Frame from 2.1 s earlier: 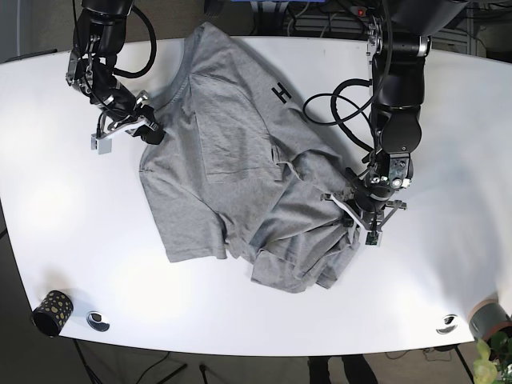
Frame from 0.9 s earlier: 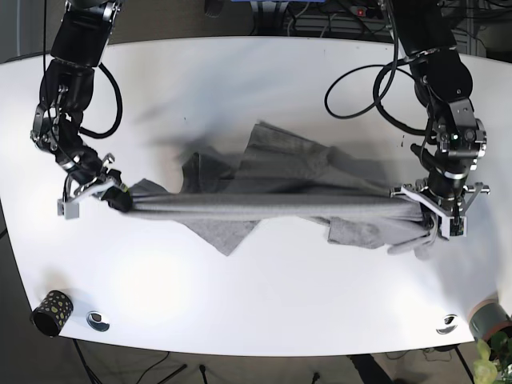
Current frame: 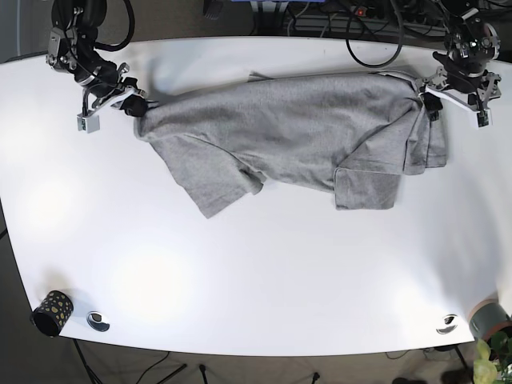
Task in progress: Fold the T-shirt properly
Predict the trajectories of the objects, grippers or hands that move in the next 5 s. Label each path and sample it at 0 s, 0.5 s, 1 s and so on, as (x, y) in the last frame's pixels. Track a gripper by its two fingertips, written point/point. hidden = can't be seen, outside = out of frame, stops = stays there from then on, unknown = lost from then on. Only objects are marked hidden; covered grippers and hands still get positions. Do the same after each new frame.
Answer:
grey T-shirt: (300, 134) (300, 134) (300, 134) (300, 135) (298, 159) (296, 196) (289, 309) (285, 295) (290, 214) (304, 172) (308, 163)
robot's left gripper: (474, 114)/(437, 121) (480, 157)/(441, 161) (463, 159)/(429, 163) (438, 168)/(436, 169) (460, 202)/(458, 202) (484, 290)/(482, 290) (510, 368)/(509, 368) outside (488, 207)/(486, 207) (487, 149)/(485, 149) (479, 129)/(477, 128)
robot's right gripper: (139, 115)/(139, 114) (139, 119)/(138, 118) (141, 126)/(140, 125) (142, 124)/(141, 124) (137, 165)/(136, 165) (120, 263)/(119, 262) (90, 368)/(89, 368) (83, 335)/(82, 334) (98, 206)/(97, 205) (121, 140)/(120, 140) (127, 122)/(127, 122)

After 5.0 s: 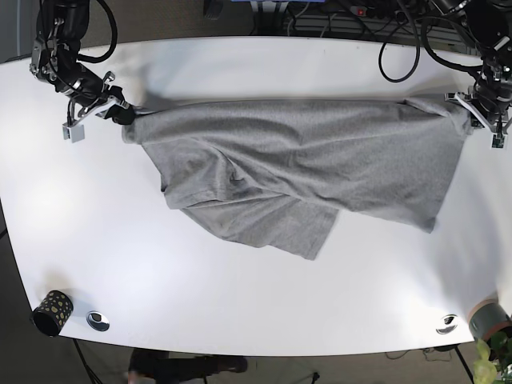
grey T-shirt: (308, 163) (308, 162) (308, 162) (308, 162) (308, 162) (308, 162) (308, 162) (312, 165) (328, 185) (311, 251) (299, 323)
robot's left gripper: (479, 129)/(477, 128) (498, 129)/(460, 124) (480, 188)/(443, 182) (463, 212)/(430, 209) (437, 217)/(406, 211) (437, 216)/(407, 212) (419, 215)/(404, 213) (415, 215)/(414, 215) (455, 244)/(454, 243) (469, 319)/(467, 319) outside
robot's right gripper: (127, 122)/(127, 122) (129, 117)/(128, 116) (130, 122)/(129, 122) (136, 128)/(136, 128) (136, 132)/(136, 132) (136, 132)/(136, 132) (136, 132)/(136, 132) (136, 140)/(136, 140) (121, 185)/(120, 184) (99, 275)/(99, 275) outside

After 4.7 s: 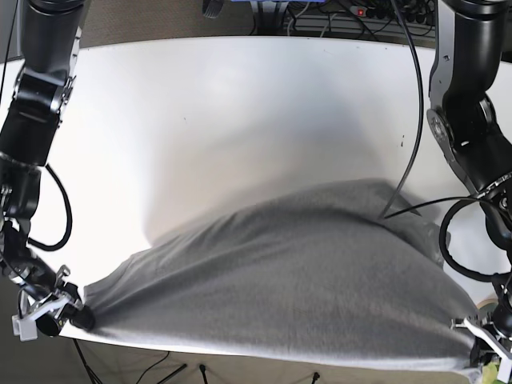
grey T-shirt: (298, 286) (300, 348) (286, 300) (278, 253) (286, 211) (298, 188) (302, 164) (302, 152) stops
robot's left gripper: (481, 364)/(479, 363) outside (502, 381)/(500, 381) (478, 267)/(476, 267) (478, 183)/(477, 183) (482, 132)/(481, 132) (487, 109)/(485, 108) (502, 129)/(473, 125) (501, 164)/(473, 164) (500, 191)/(473, 192) (498, 198)/(472, 200)
robot's right gripper: (89, 326)/(88, 325) outside (71, 349)/(70, 348) (87, 232)/(87, 232) (108, 165)/(107, 165) (127, 123)/(126, 123) (131, 95)/(130, 94) (137, 120)/(119, 117) (140, 173)/(124, 166) (147, 211)/(128, 203) (170, 212)/(149, 208)

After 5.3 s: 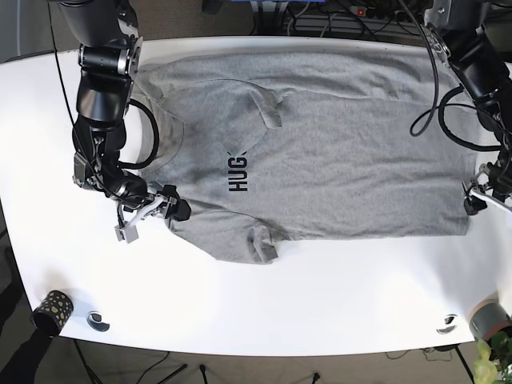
grey T-shirt: (302, 150) (302, 150) (302, 150) (302, 150) (302, 150) (302, 150) (288, 179) (300, 317) (302, 340) (290, 302) (284, 243)
robot's left gripper: (497, 207)/(473, 214) (504, 205)/(484, 219) (486, 205)/(464, 214) (478, 193)/(457, 202) (455, 203)/(448, 205) (448, 203)/(447, 203) (452, 246)/(451, 246) (492, 360)/(491, 360) outside (485, 307)/(484, 307) (476, 223)/(475, 222)
robot's right gripper: (183, 214)/(163, 209) (175, 205)/(174, 205) (174, 204)/(173, 204) (173, 205)/(172, 205) (172, 207)/(171, 206) (172, 205)/(171, 205) (152, 252)/(151, 252) (111, 366)/(110, 366) outside (102, 304)/(101, 303) (122, 209)/(122, 209)

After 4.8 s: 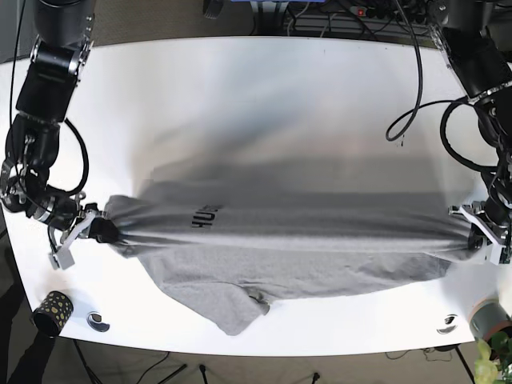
grey T-shirt: (276, 256) (296, 222) (299, 213) (301, 208) (302, 206) (302, 204) (303, 188) (302, 164) (298, 149) stops
robot's left gripper: (477, 252)/(477, 251) (483, 188)/(482, 188) (478, 168)/(477, 168) (491, 151)/(464, 147) (492, 167)/(464, 160) (475, 158)/(448, 150) (474, 144)/(447, 136) (482, 108)/(454, 96) (485, 116)/(456, 103) (480, 185)/(449, 173) (482, 223)/(452, 218)
robot's right gripper: (112, 240)/(111, 240) (136, 168)/(135, 169) (145, 152)/(144, 152) (155, 126)/(136, 129) (159, 137)/(135, 143) (170, 135)/(146, 141) (161, 126)/(159, 126) (144, 85)/(141, 85) (142, 80)/(120, 89) (139, 137)/(114, 145) (137, 203)/(115, 205)

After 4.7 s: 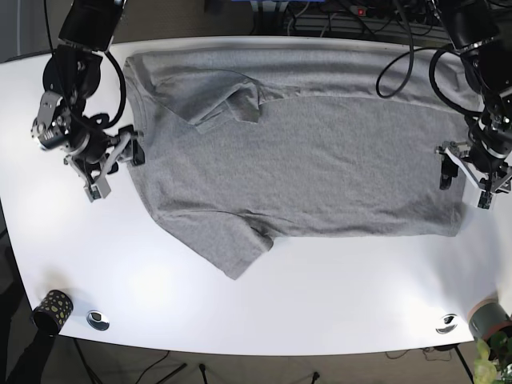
grey T-shirt: (296, 147) (296, 147) (296, 147) (296, 147) (296, 147) (296, 148) (298, 149) (298, 140) (294, 120) (292, 106) (293, 102)
robot's left gripper: (477, 201)/(447, 191) (486, 231)/(457, 230) (485, 228)/(456, 227) (480, 220)/(452, 221) (466, 221)/(442, 227) (465, 221)/(445, 226) (440, 232)/(440, 232) (461, 229)/(460, 229) (478, 200)/(477, 200) (482, 147)/(481, 147) (482, 131)/(466, 127)
robot's right gripper: (137, 163)/(113, 169) (140, 222)/(119, 223) (160, 227)/(140, 227) (186, 227)/(166, 227) (178, 223)/(177, 223) (178, 223)/(177, 223) (178, 230)/(177, 230) (159, 220)/(157, 220) (148, 182)/(147, 182) (150, 133)/(149, 134) (161, 103)/(138, 113)

